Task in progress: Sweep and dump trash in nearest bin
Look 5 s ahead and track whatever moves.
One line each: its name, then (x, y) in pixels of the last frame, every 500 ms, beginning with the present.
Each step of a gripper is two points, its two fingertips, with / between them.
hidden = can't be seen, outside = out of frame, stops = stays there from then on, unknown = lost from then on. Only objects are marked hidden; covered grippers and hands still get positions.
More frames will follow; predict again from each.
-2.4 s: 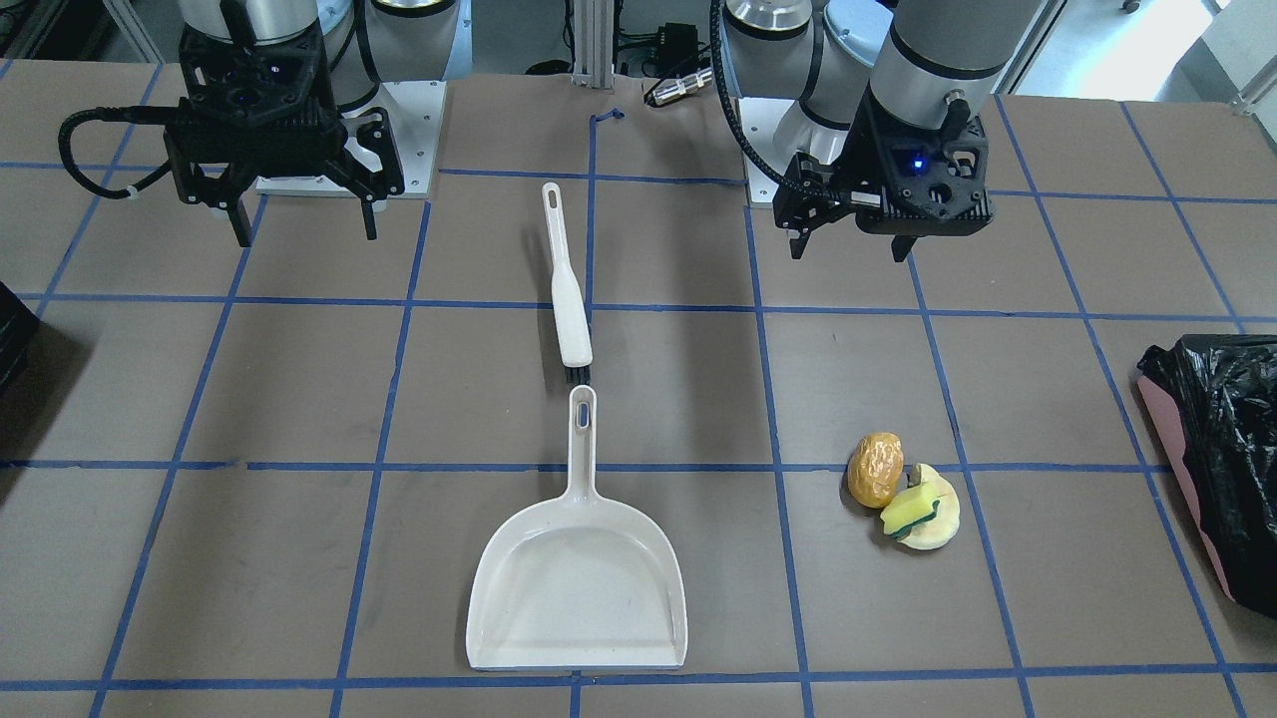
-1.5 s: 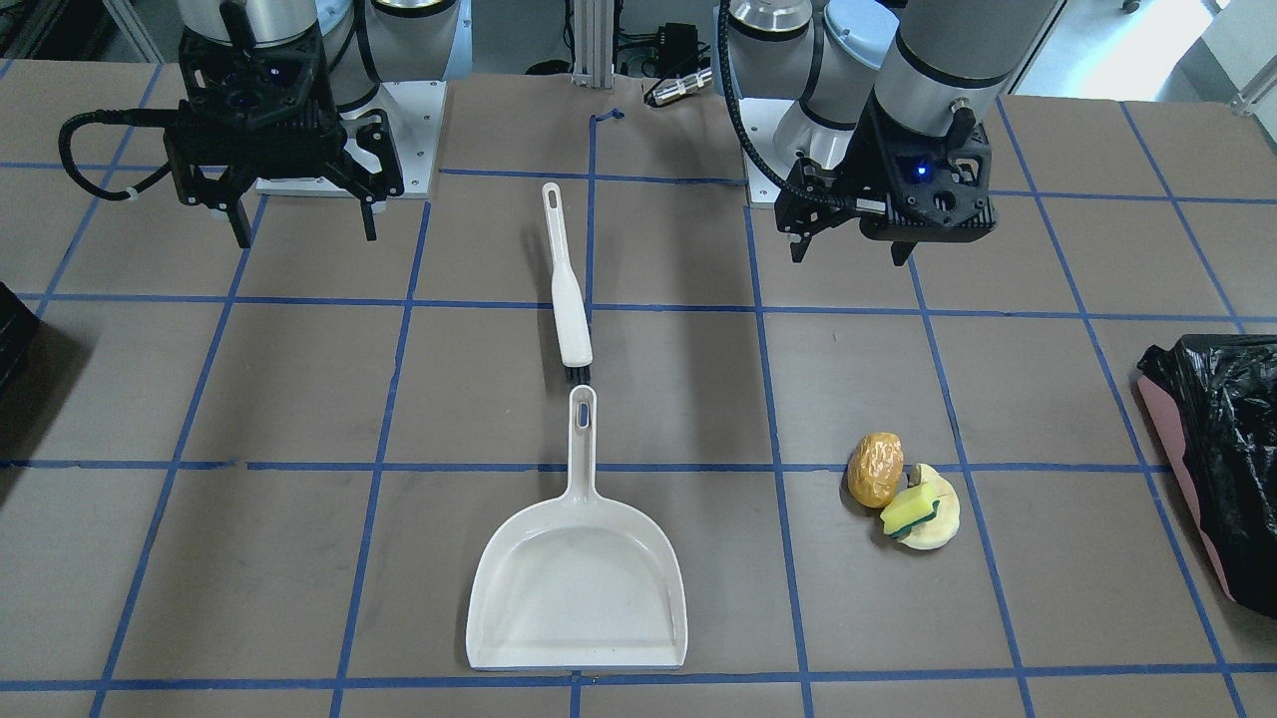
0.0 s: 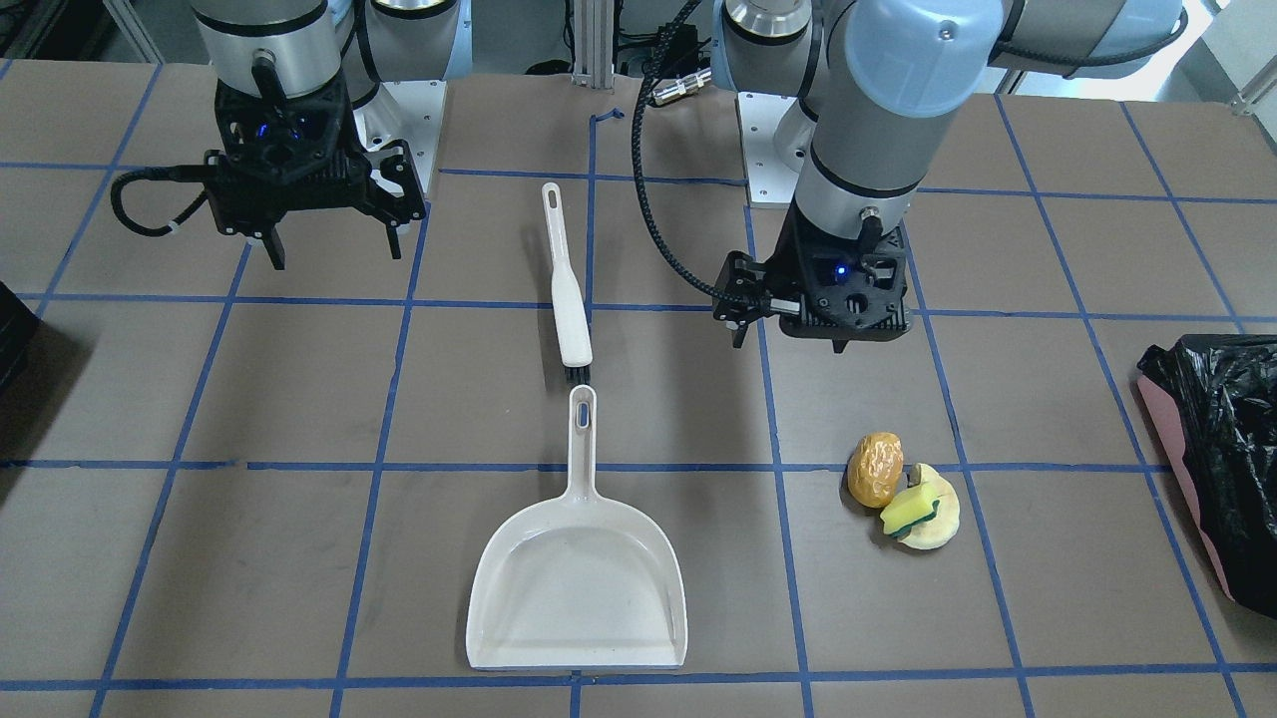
white hand brush: (567, 291) (567, 291) (567, 291) (567, 291) (567, 291) hidden hidden hidden (575, 300) (578, 314) (585, 340)
white dustpan: (577, 570) (577, 570) (577, 570) (577, 570) (577, 570) (570, 570) (561, 569) (583, 577) (694, 593) (887, 542) (1045, 499)
robot's left gripper: (831, 346)/(740, 342) (764, 389)/(675, 386) (699, 425)/(613, 421) (635, 435)/(555, 426) (613, 435)/(537, 425) (609, 429)/(546, 421) (594, 418)/(566, 415) (597, 419)/(569, 414) (731, 423)/(699, 416) (963, 393)/(931, 377) (1165, 366)/(1138, 345)
robot's right gripper: (393, 255)/(286, 263) (492, 246)/(406, 258) (558, 224)/(484, 236) (573, 222)/(508, 235) (570, 228)/(512, 241) (579, 244)/(526, 257) (580, 239)/(533, 250) (570, 240)/(539, 247) (565, 244)/(548, 247) (573, 239)/(554, 241) (571, 258)/(551, 261)

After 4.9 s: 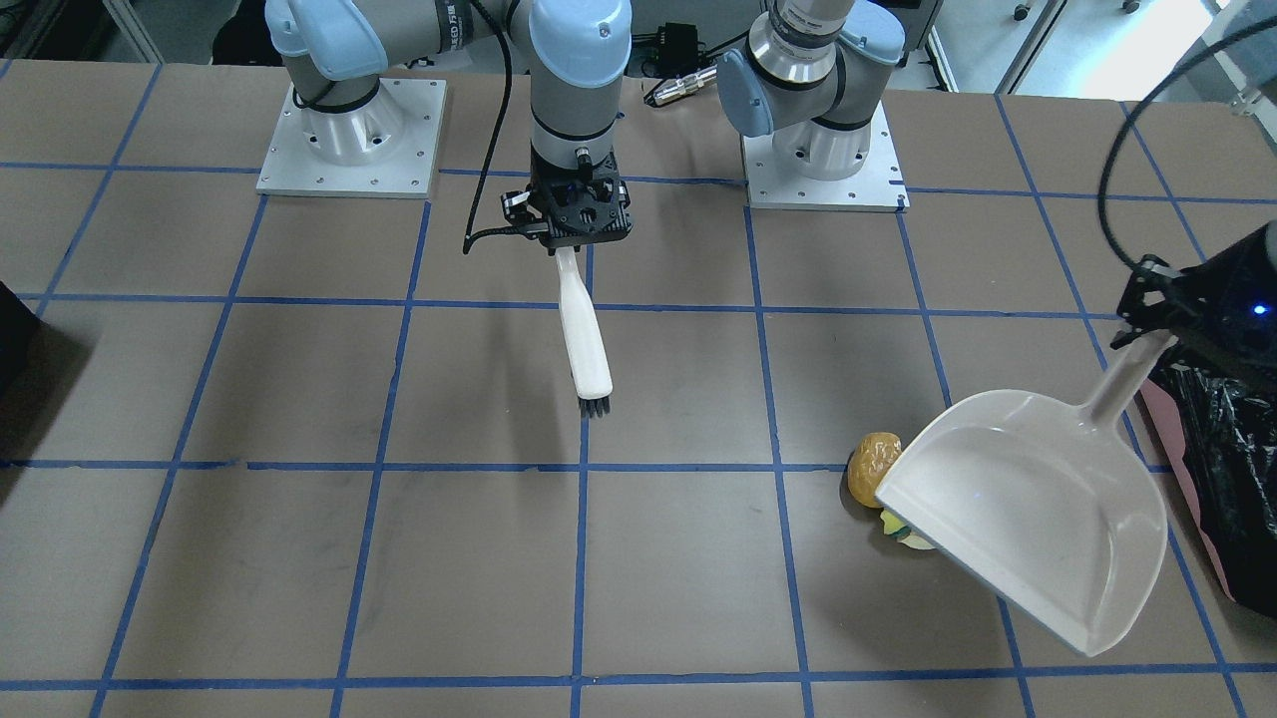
white hand brush: (581, 325) (601, 392) (637, 470) (681, 517) (724, 522) (765, 517) (805, 511) (845, 504) (876, 501) (904, 500) (923, 492)
white dustpan: (1038, 503) (1070, 485) (1074, 484) (1059, 485) (1046, 478) (1040, 479) (1037, 481) stops
golden-brown toy potato: (874, 469) (874, 469) (874, 469) (874, 469) (874, 469) (878, 469) (882, 469) (887, 469) (893, 458) (900, 444) (907, 433)
yellow-green sponge: (910, 511) (910, 511) (910, 511) (910, 511) (910, 511) (910, 512) (911, 513) (912, 514) (927, 509) (948, 501) (965, 494)
pale yellow curved food piece: (934, 511) (934, 511) (934, 511) (934, 511) (934, 511) (934, 511) (935, 512) (936, 512) (950, 509) (970, 504) (987, 500)
robot's left gripper: (1132, 369)/(1104, 348) (1211, 388)/(1188, 365) (1227, 434)/(1208, 410) (1209, 456)/(1196, 430) (1197, 459)/(1186, 434) (1192, 473)/(1182, 448) (1181, 480)/(1171, 454) stops
robot's right gripper: (573, 249)/(553, 251) (582, 300)/(561, 302) (623, 373)/(601, 375) (666, 424)/(644, 426) (714, 424)/(692, 425) (769, 429)/(748, 431) (799, 423)/(780, 425) (836, 416)/(817, 419) (881, 411)/(860, 414) (901, 416)/(881, 418) (932, 401)/(911, 404)

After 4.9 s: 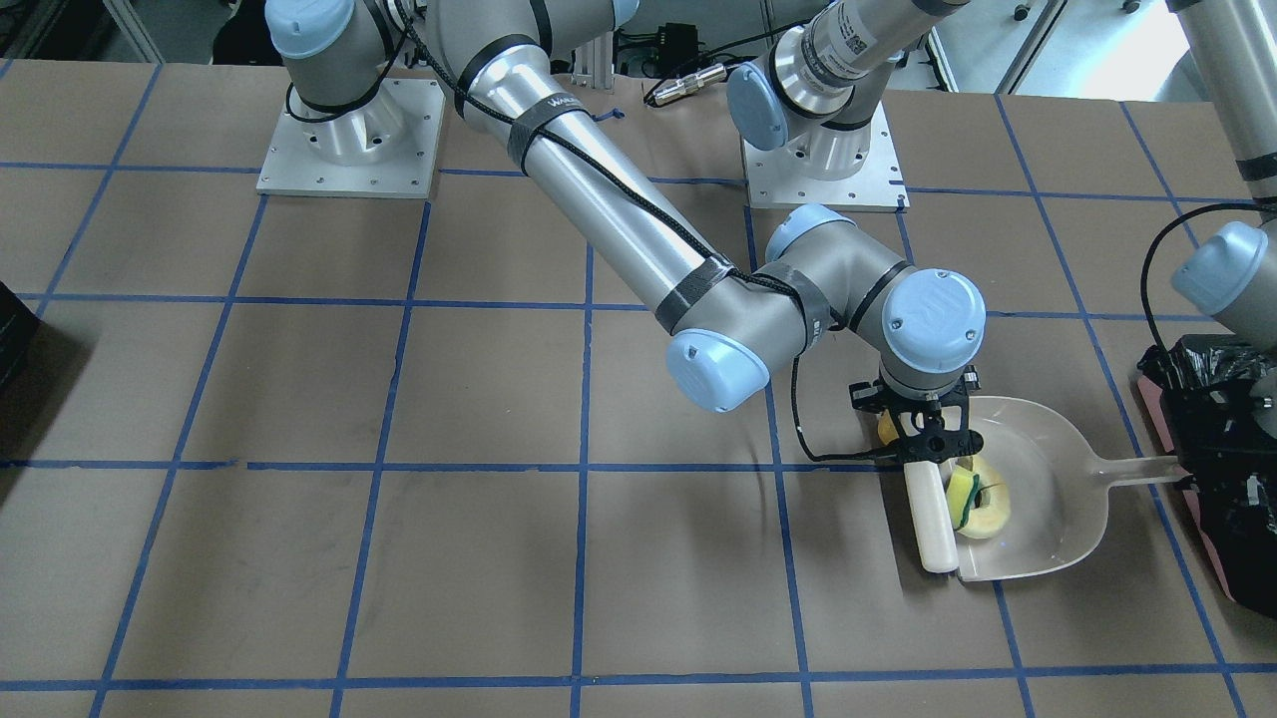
white hand brush: (926, 499) (911, 470) (896, 441) (881, 413) (864, 406) (847, 401) (857, 398) (869, 396) (892, 403) (919, 414) (943, 423)
golden-brown toy potato: (906, 433) (909, 432) (912, 430) (916, 429) (916, 429) (916, 429) (916, 429) (916, 429) (933, 446) (956, 469) (975, 487)
yellow-green sponge: (964, 495) (968, 493) (973, 491) (977, 489) (980, 489) (982, 489) (983, 489) (983, 489) (990, 496) (999, 507) (1008, 515)
pale yellow curved food piece: (986, 501) (992, 499) (999, 497) (1005, 495) (1008, 495) (1012, 495) (1012, 495) (1013, 495) (1018, 499) (1025, 504) (1032, 509)
robot's right gripper: (920, 407)/(899, 410) (988, 371)/(966, 375) (956, 353)/(933, 356) (889, 320)/(867, 320) (886, 311)/(865, 309) (879, 318)/(859, 313) (899, 335)/(880, 329) (907, 325)/(888, 319) (937, 328)/(917, 323) (961, 337)/(941, 334) (958, 355)/(937, 354)

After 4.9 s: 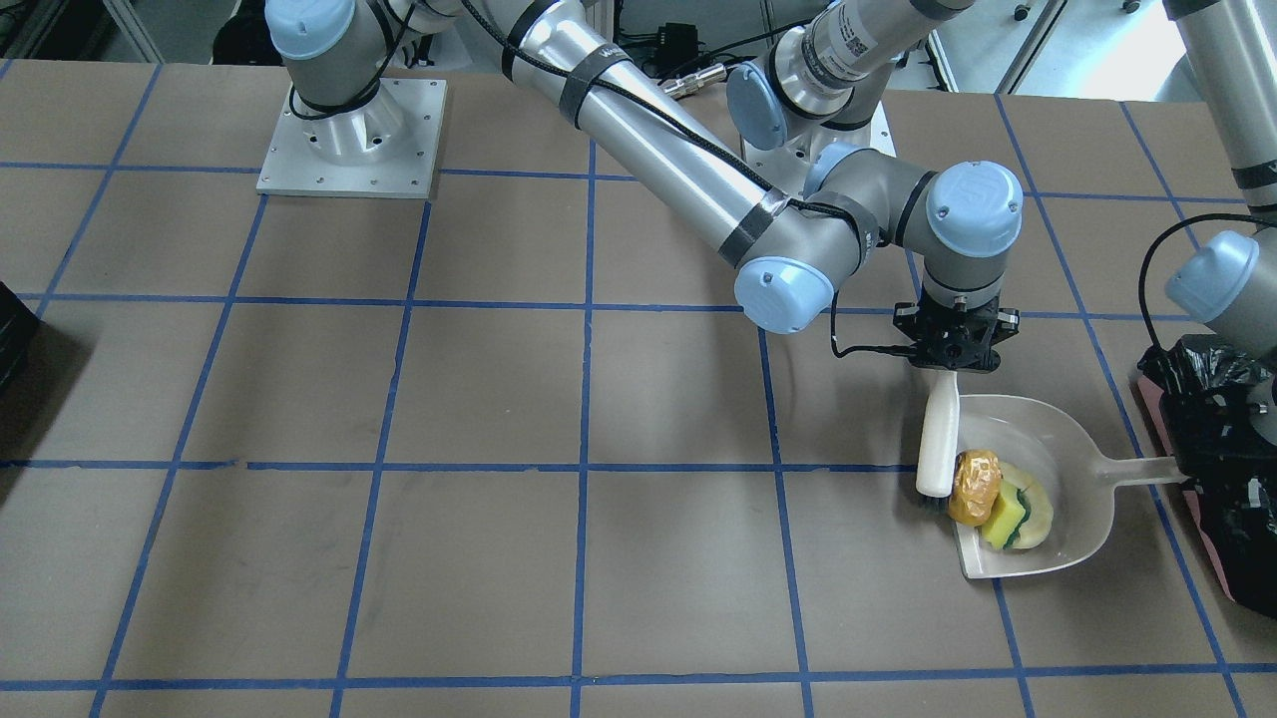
white hand brush: (940, 423) (955, 423) (971, 423) (965, 425) (876, 436) (787, 446) (669, 428) (617, 392) (589, 369) (589, 361) (585, 359)
white dustpan: (1036, 485) (1036, 485) (1036, 485) (1035, 485) (1031, 485) (1028, 485) (1043, 476) (1102, 454) (1171, 423) (1253, 379) (1273, 372)
golden-brown toy potato: (974, 487) (982, 490) (989, 492) (995, 494) (994, 494) (992, 493) (1010, 483) (1076, 461) (1156, 431) (1253, 392) hidden
yellow-green sponge: (1006, 515) (1016, 517) (1027, 520) (1035, 523) (1032, 524) (1030, 525) (1051, 515) (1122, 493) (1161, 481) hidden hidden
pale yellow curved food piece: (1030, 509) (1040, 510) (1050, 511) (1057, 513) (1055, 514) (1054, 515) (1074, 505) (1143, 483) (1181, 471) hidden hidden
robot's left gripper: (1183, 486)/(1175, 460) (1183, 486)/(1175, 461) (1182, 486)/(1174, 460) (1182, 486)/(1174, 460) (1182, 487)/(1174, 461) (1180, 490)/(1172, 464) (1167, 486)/(1157, 461) (1221, 451)/(1207, 425) outside outside outside
robot's right gripper: (959, 354)/(938, 352) (950, 360)/(930, 361) (944, 359)/(924, 361) (962, 342)/(941, 345) (910, 344)/(889, 345) (796, 348)/(773, 347) (670, 334)/(647, 331) (622, 306)/(602, 303) (599, 290)/(579, 289) stops

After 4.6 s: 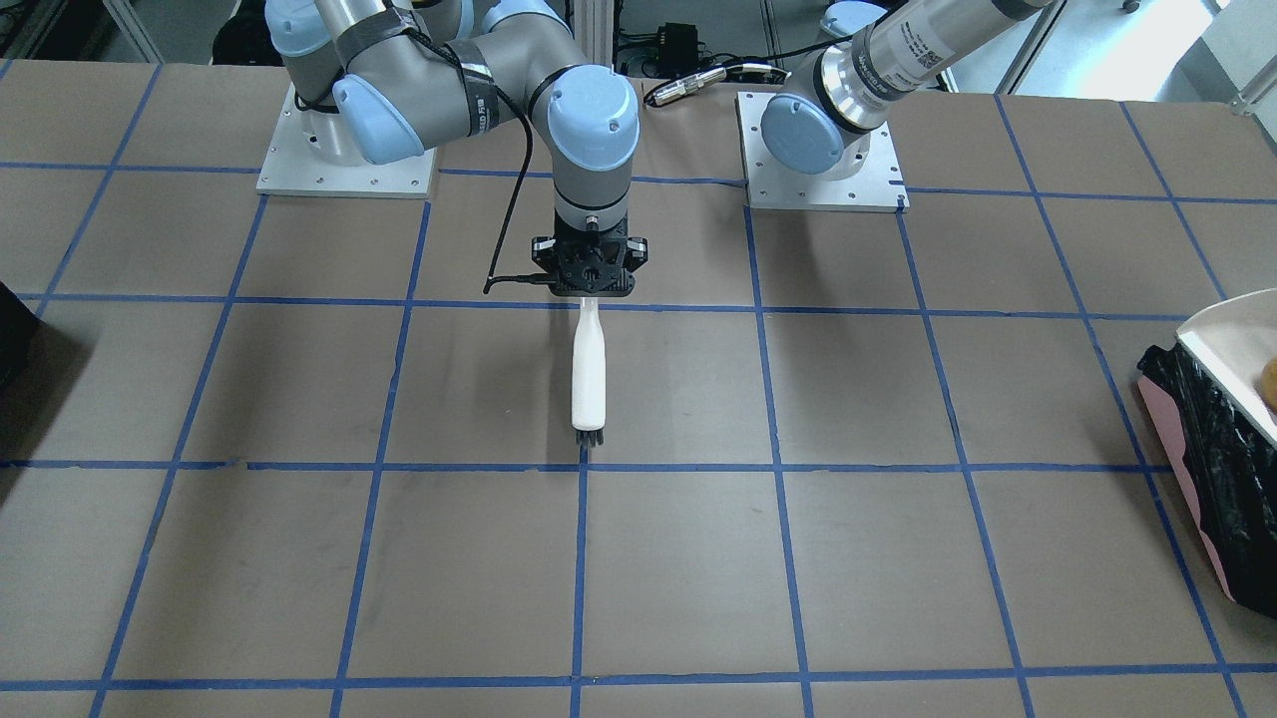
white dustpan: (1271, 369) (1274, 373) (1275, 380) (1275, 387) hidden hidden hidden hidden (1119, 560) (895, 589) (713, 585)
golden-brown toy potato: (1275, 383) hidden hidden hidden (1239, 411) stops
robot's left gripper: outside outside outside outside outside outside outside outside outside/(1261, 427) (963, 451)/(927, 436) (758, 421)/(727, 410)
robot's right gripper: (597, 290)/(579, 290) (589, 292)/(571, 292) (592, 293)/(574, 292) (594, 298)/(576, 297) (597, 304)/(575, 303) (606, 308)/(573, 308) (629, 307)/(564, 309) (595, 279)/(517, 287) (486, 260)/(391, 272) (384, 265)/(273, 276) (311, 286)/(192, 297)

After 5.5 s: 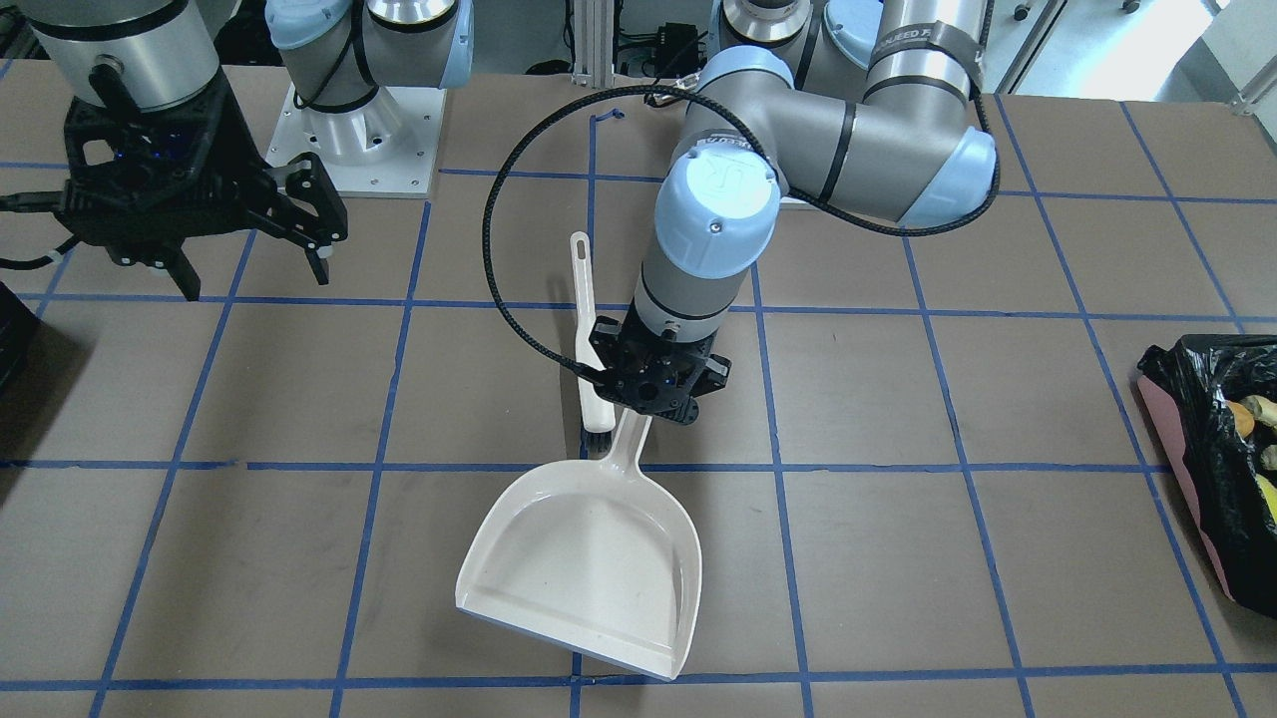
white dustpan: (587, 550) (561, 551) (553, 553) stops
robot's left gripper: (662, 395)/(634, 385) (624, 398)/(598, 390) (606, 407)/(579, 400) (601, 407)/(574, 401) (597, 405)/(570, 400) (591, 402)/(561, 397) (622, 398)/(548, 385) (759, 408)/(672, 399) (958, 332)/(860, 329) (968, 267)/(874, 270) (950, 266)/(855, 269)
robot's right gripper: (319, 280)/(200, 294) (383, 274)/(269, 297) (387, 277)/(274, 301) (381, 280)/(269, 302) (373, 281)/(259, 301) stops

